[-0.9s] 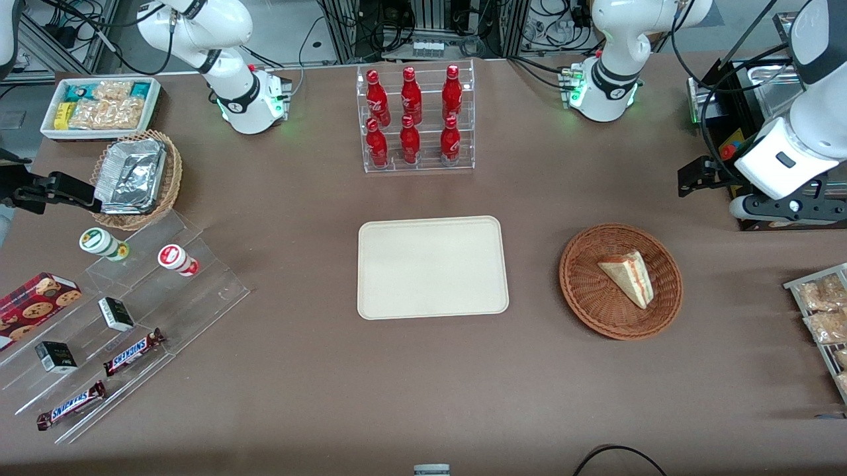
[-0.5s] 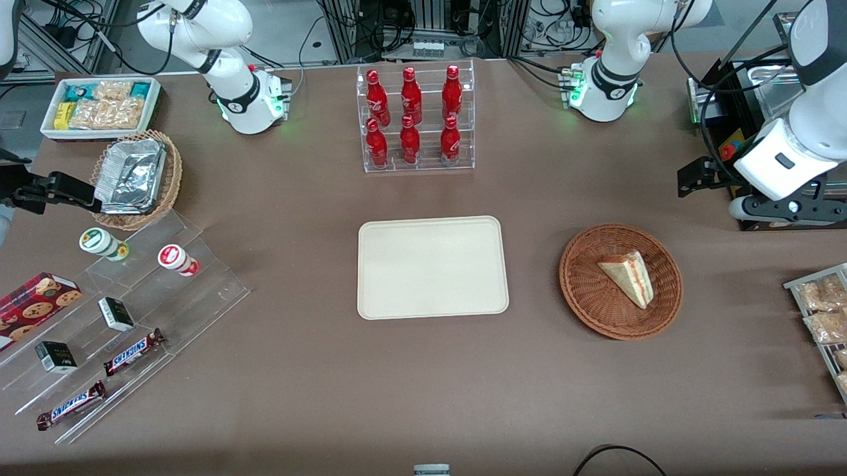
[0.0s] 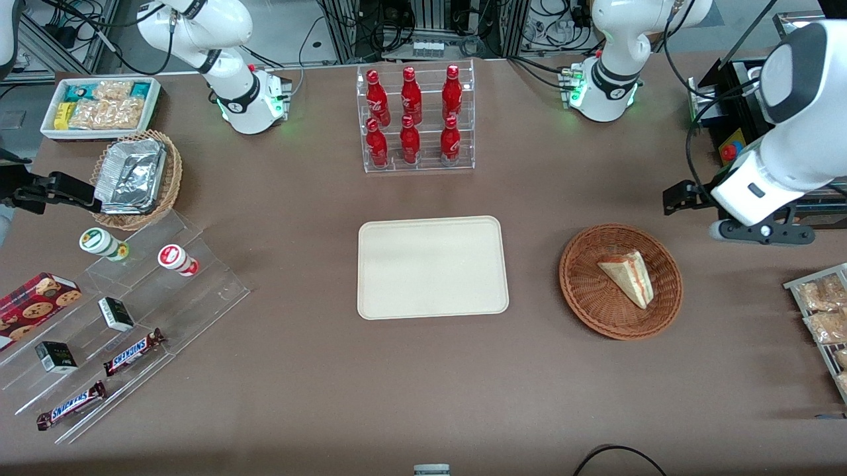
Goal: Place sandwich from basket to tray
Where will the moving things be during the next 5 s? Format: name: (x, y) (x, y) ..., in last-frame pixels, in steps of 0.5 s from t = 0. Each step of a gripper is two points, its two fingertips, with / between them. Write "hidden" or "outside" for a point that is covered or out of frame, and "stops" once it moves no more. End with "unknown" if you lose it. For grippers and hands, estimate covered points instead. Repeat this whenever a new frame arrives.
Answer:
triangular sandwich: (631, 276) (631, 276) (631, 276) (631, 276) (631, 276) (631, 276) (631, 277) (631, 278) (614, 271) (555, 265) (478, 268)
gripper: (667, 211)/(716, 215) (646, 233)/(691, 236) (632, 246)/(672, 245) (631, 260)/(666, 246) (629, 270)/(655, 248) (620, 272)/(643, 249) (618, 274)/(636, 256) (623, 270)/(630, 263) (618, 256)/(623, 253) (547, 247)/(552, 244) (470, 251)/(476, 248)

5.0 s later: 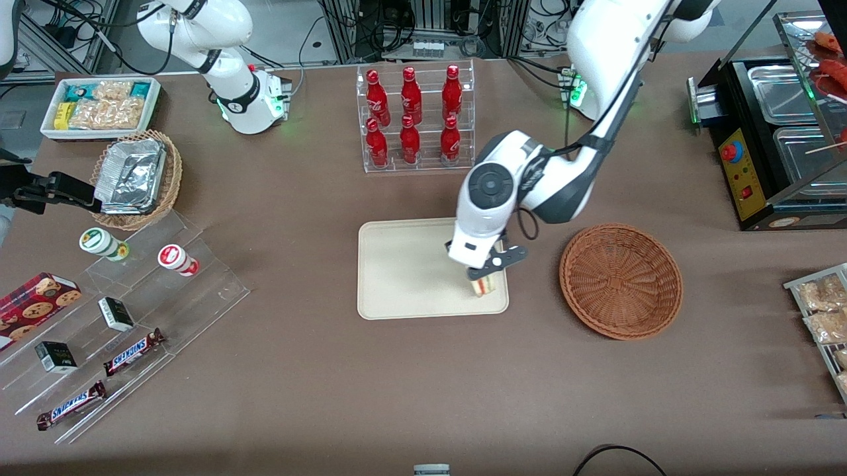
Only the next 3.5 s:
triangular sandwich: (478, 268) (438, 270) stops
gripper: (470, 251)/(476, 248) (429, 254)/(434, 252) (423, 255)/(429, 253) (422, 260)/(435, 253) (410, 264)/(443, 246) (448, 261)/(487, 245) (521, 272)/(565, 260) (586, 265)/(632, 258)

